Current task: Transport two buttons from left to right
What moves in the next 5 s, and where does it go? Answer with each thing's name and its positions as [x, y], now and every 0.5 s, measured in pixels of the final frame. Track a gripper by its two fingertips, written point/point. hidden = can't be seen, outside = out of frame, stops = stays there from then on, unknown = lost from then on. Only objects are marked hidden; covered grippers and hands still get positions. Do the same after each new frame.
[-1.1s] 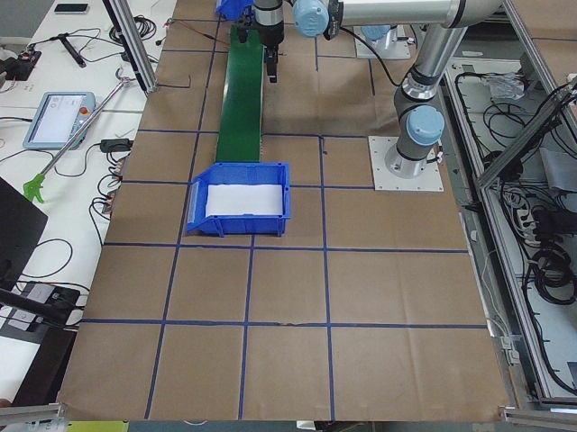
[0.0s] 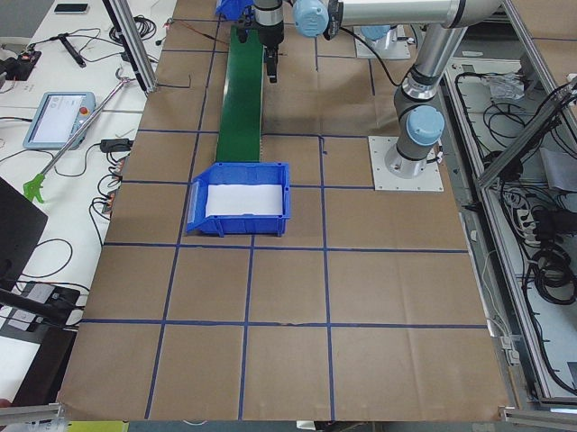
robot's right gripper: [246, 4]/outside outside outside outside outside outside stops

